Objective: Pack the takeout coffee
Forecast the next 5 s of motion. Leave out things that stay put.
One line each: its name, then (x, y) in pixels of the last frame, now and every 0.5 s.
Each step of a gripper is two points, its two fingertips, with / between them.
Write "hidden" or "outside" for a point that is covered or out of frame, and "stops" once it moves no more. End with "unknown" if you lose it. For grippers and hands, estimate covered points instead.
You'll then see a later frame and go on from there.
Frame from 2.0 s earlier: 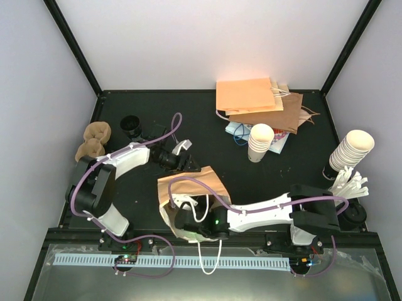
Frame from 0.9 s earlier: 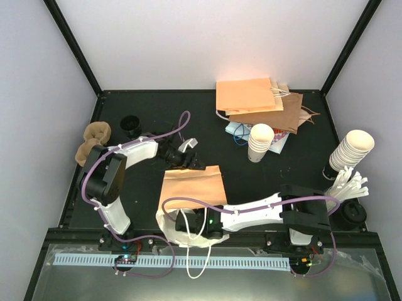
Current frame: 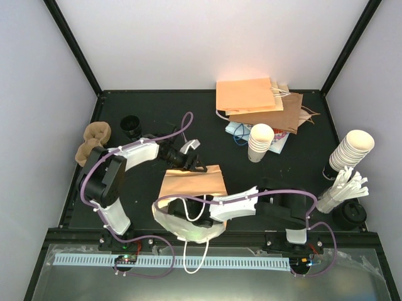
orange paper bag with white handles: (190, 203) (194, 209) (196, 210) (198, 211) (199, 210) (198, 209) (199, 214) (199, 208) (197, 196) (196, 189) (198, 188)
robot's left gripper: (196, 172)/(206, 171) (195, 173)/(206, 172) (197, 165)/(210, 165) (210, 164)/(222, 164) (216, 169)/(225, 169) (213, 177)/(221, 177) (212, 171)/(223, 171) (204, 140)/(218, 143) (175, 134)/(191, 142) (164, 143)/(180, 152) (177, 152)/(188, 163)
robot's right gripper: (193, 187)/(193, 187) (199, 193)/(199, 193) (206, 194)/(206, 194) (210, 195)/(210, 195) (212, 193)/(212, 193) (214, 187)/(214, 187) (209, 194)/(209, 192) (208, 196)/(208, 194) (201, 188)/(202, 186) (194, 163)/(196, 159) (223, 147)/(235, 134)

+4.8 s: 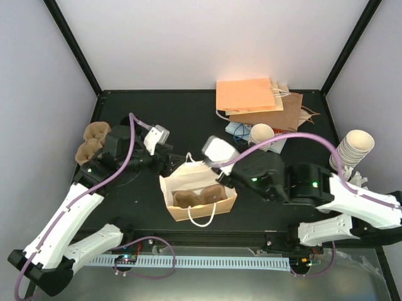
orange paper bag with white handles: (198, 191) (199, 183) (201, 175) (201, 148) (188, 120) (185, 116) (190, 118) stops
brown pulp cup carrier: (200, 198) (201, 189) (202, 181) (202, 154) (191, 127) (188, 124) (191, 124) stops
robot's left gripper: (172, 148)/(185, 159) (182, 156)/(190, 165) (185, 158)/(185, 158) (184, 131)/(184, 131) (168, 103)/(168, 103) (164, 101)/(164, 101) (166, 110)/(174, 104) (148, 109)/(166, 99) (140, 137)/(160, 134) (137, 144)/(159, 143) (137, 144)/(159, 144)
robot's right gripper: (207, 153)/(212, 144) (232, 155)/(256, 138) (247, 147)/(274, 137) (256, 142)/(284, 137) (263, 138)/(291, 137) (264, 133)/(290, 136) (272, 133)/(286, 136) (270, 131)/(280, 133) (270, 131)/(279, 133) (273, 134)/(274, 134) (275, 131)/(275, 132)

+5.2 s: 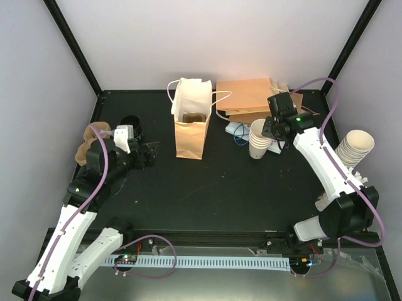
white paper cup: (261, 133) (263, 134) (264, 135) (265, 118) (238, 161) (226, 188) (223, 188) stops
robot's left gripper: (137, 144)/(159, 144) (138, 144)/(159, 144) (139, 144)/(160, 144) (138, 145)/(160, 144) (138, 145)/(159, 145) (137, 148)/(160, 147) (137, 148)/(159, 146) (137, 149)/(159, 147) (136, 154)/(158, 150) (118, 157)/(134, 149) (113, 156)/(131, 150)
robot's right gripper: (274, 131)/(275, 131) (278, 136)/(278, 136) (278, 135)/(278, 136) (283, 115)/(284, 115) (238, 165)/(239, 165) (235, 179)/(236, 178) (230, 178)/(236, 175) (239, 155)/(266, 149) (244, 159)/(271, 155) (245, 166)/(270, 163) (245, 166)/(270, 162)

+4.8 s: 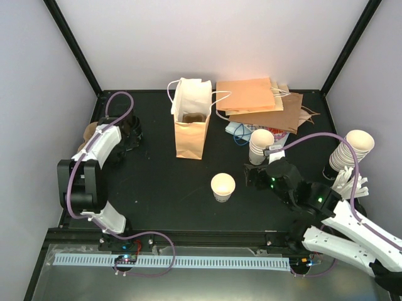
black plastic cup lid: hidden hidden hidden hidden hidden (119, 169) (147, 168) (188, 169) (209, 168) (216, 169) (217, 171)
robot's left gripper: (114, 153)/(131, 147) (113, 160)/(129, 154) (117, 165)/(130, 160) (122, 163)/(128, 160) (122, 164)/(126, 162) (128, 167)/(129, 166) (154, 166)/(156, 166) (194, 167)/(195, 167) (213, 169)/(213, 169) (215, 170)/(214, 170) (216, 171)/(216, 171)
robot's right gripper: (244, 166)/(269, 162) (245, 166)/(270, 161) (246, 163)/(271, 158) (247, 163)/(272, 157) (248, 163)/(273, 157) (248, 164)/(273, 158) (237, 169)/(259, 160) (224, 184)/(236, 161) (220, 193)/(228, 163) (216, 189)/(225, 157) (214, 187)/(222, 157)

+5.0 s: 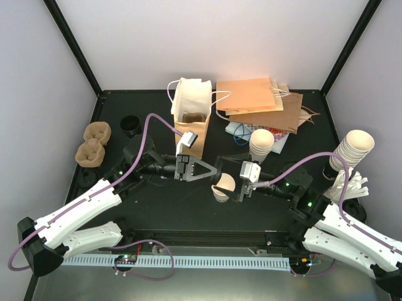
black plastic cup lid: (217, 171) (216, 170) (216, 170) (219, 170) (223, 170) (226, 170) (232, 176) (229, 186) (225, 184) stops
robot's left gripper: (216, 171)/(216, 171) (216, 171)/(216, 171) (216, 170)/(216, 170) (220, 171)/(220, 171) (220, 173)/(220, 173) (205, 159)/(209, 162) (196, 166)/(205, 168) (195, 181)/(205, 181) (197, 183)/(206, 183) (199, 189)/(208, 188) (203, 190)/(211, 189)
robot's right gripper: (214, 187)/(222, 157) (214, 184)/(221, 158) (218, 186)/(225, 161) (216, 186)/(223, 160) (216, 185)/(222, 161) (223, 183)/(230, 162) (228, 179)/(242, 167) (224, 189)/(238, 178) (219, 186)/(233, 175) (216, 185)/(229, 174) (215, 186)/(228, 174)

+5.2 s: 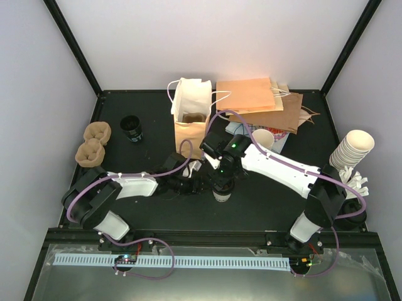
robot's left gripper: (203, 191)/(212, 190) (203, 191)/(211, 189) (201, 183)/(209, 182) (203, 184)/(210, 183) (203, 184)/(211, 183) (207, 179)/(213, 179) (212, 179)/(217, 179) (206, 176)/(212, 176) stops
robot's right gripper: (214, 186)/(227, 174) (213, 187)/(227, 175) (213, 187)/(226, 176) (212, 188)/(225, 176) (209, 188)/(227, 172) (222, 184)/(235, 176) (222, 182)/(224, 181) (212, 186)/(212, 186) (213, 184)/(213, 184) (213, 180)/(213, 180) (216, 185)/(216, 185)

